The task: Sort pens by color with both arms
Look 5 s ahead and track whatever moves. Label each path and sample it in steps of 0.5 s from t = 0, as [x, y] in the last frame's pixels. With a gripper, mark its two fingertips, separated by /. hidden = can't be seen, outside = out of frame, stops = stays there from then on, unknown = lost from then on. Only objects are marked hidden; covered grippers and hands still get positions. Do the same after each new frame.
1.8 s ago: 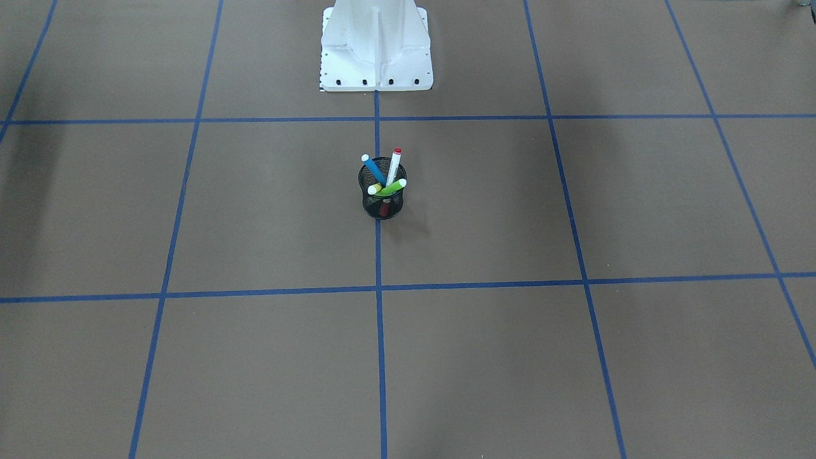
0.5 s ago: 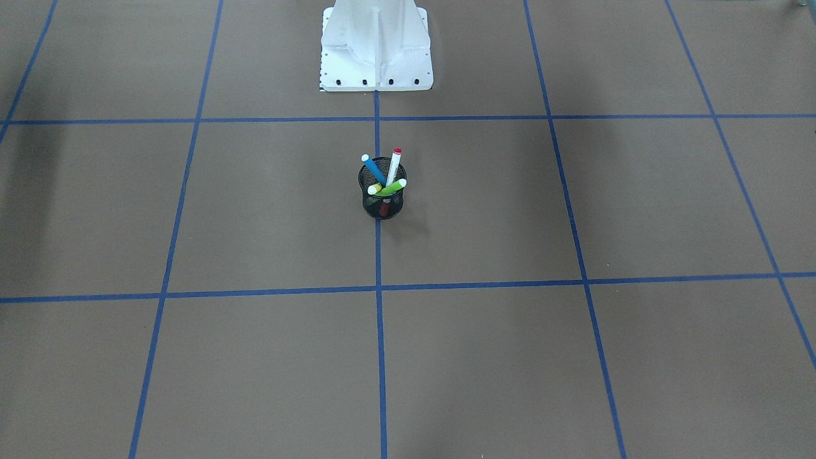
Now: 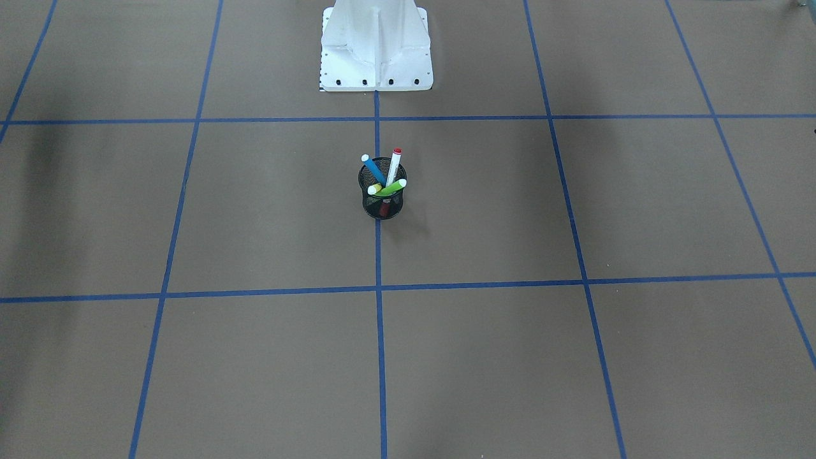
robot's right gripper: outside [112, 158]/[73, 172] [260, 133]/[221, 152] [350, 116]/[310, 138] [376, 120]/[337, 143] [379, 137]/[356, 151] [375, 148]/[354, 160] [375, 156]/[355, 167] [375, 158]/[359, 167] [374, 160]/[362, 167] [373, 160]/[366, 164]

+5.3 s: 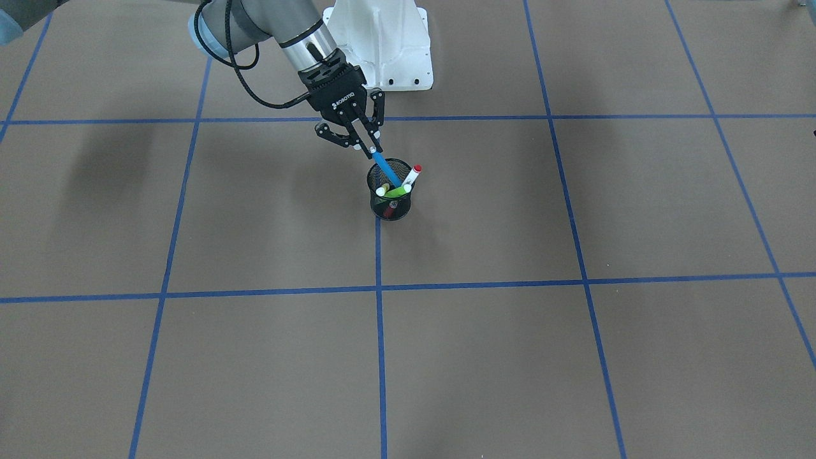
blue pen: [388, 172] [371, 154] [347, 168] [313, 239] [286, 294] [271, 330] [271, 347] [283, 348] stops
robot's left gripper: outside outside/[813, 138] outside/[811, 137] outside/[812, 140] outside/[815, 142] outside outside outside outside [754, 189]/[705, 185] [580, 165]/[537, 166]
robot's right gripper: [379, 152]/[371, 157] [363, 132]/[355, 137] [336, 128]/[327, 133] [297, 198]/[286, 201] [279, 284]/[269, 286] [262, 307]/[253, 308] [274, 318]/[265, 318] [282, 319]/[271, 319] [307, 300]/[260, 305] [254, 301]/[201, 314] [85, 294]/[33, 312]

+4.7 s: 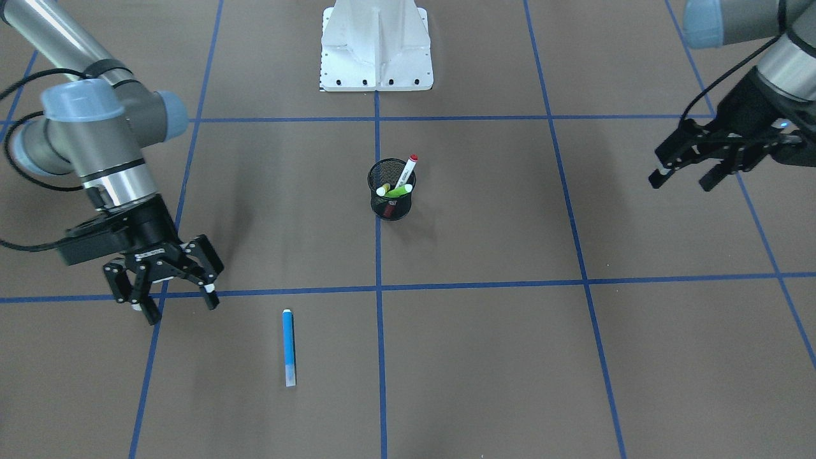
robot's left gripper: [703, 189]/[656, 185] [537, 159]/[495, 161] [464, 153]/[424, 158] [445, 149]/[406, 154] [432, 160]/[396, 167] [417, 163]/[393, 168] [400, 159]/[400, 159] [409, 159]/[401, 160] [424, 150]/[388, 154] [423, 149]/[388, 153] [416, 153]/[385, 158]
robot's right gripper: [215, 308]/[162, 321] [37, 278]/outside outside outside outside outside outside stops

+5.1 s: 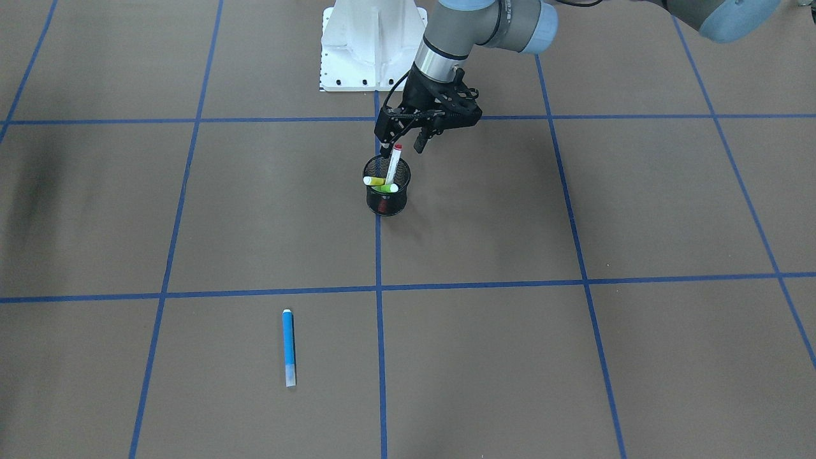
white pen with red cap: [390, 177] [391, 174] [391, 170] [391, 167] [392, 207] [393, 248] [378, 283] [360, 317] [343, 348] stops
robot's left gripper: [414, 153]/[383, 157] [402, 153]/[384, 156] [397, 154]/[388, 156] [397, 141]/[390, 142] [421, 134]/[414, 135] [409, 201]/[401, 202] [351, 283]/[343, 285] [343, 310]/[334, 314] [342, 317]/[333, 320] [353, 294]/[310, 304] [395, 255]/[353, 262]

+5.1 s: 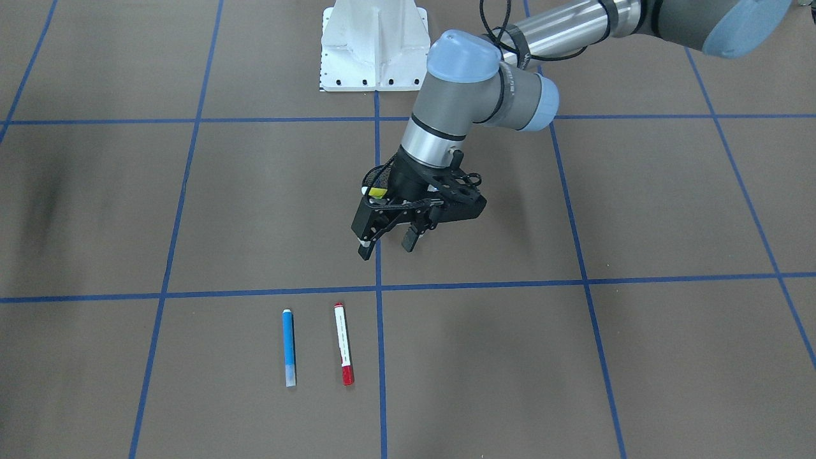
robot's left gripper: [403, 252]/[362, 259] [508, 236]/[471, 242] [604, 233]/[570, 236] [619, 235]/[585, 238] stops
robot's right gripper: outside [110, 267]/[66, 276] [280, 236]/[236, 241] [384, 197]/[337, 204] [416, 195]/[372, 204] [417, 192]/[378, 201] [412, 187]/[376, 196] [408, 192]/[375, 200] [407, 195]/[376, 203] [397, 199]/[388, 201] [402, 197]/[393, 199]

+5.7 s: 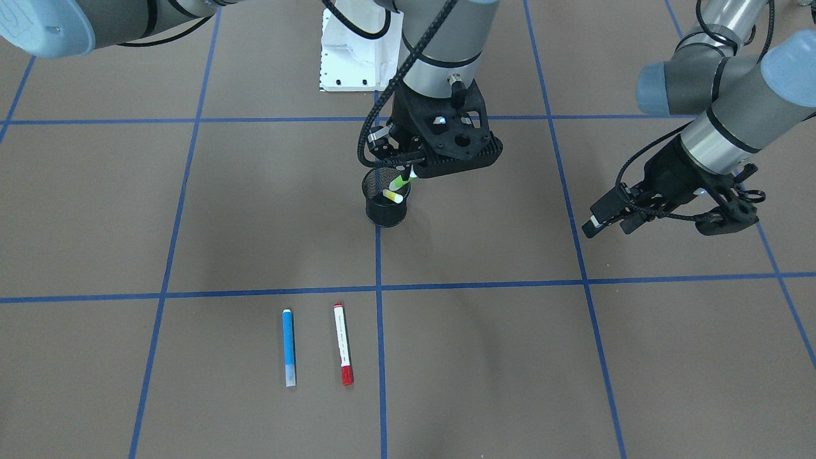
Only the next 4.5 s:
green pen: [396, 184] [413, 240] [409, 298] [393, 356] [385, 365] [377, 360] [370, 356] [367, 355] stops
robot's left gripper: [621, 232]/[586, 235] [623, 231]/[586, 233] [624, 229]/[587, 231] [624, 224]/[586, 225] [623, 223]/[586, 224] [623, 222]/[585, 223] [619, 223]/[581, 225] [543, 214]/[503, 220] [446, 213]/[401, 226] [408, 204]/[367, 218]
robot's right gripper: [416, 174]/[405, 176] [427, 212]/[413, 215] [432, 300]/[419, 302] [397, 335]/[386, 335] [386, 344]/[376, 344] [388, 344]/[377, 344] [406, 324]/[354, 326] [334, 299]/[280, 311] [210, 286]/[154, 303] [176, 283]/[120, 300]

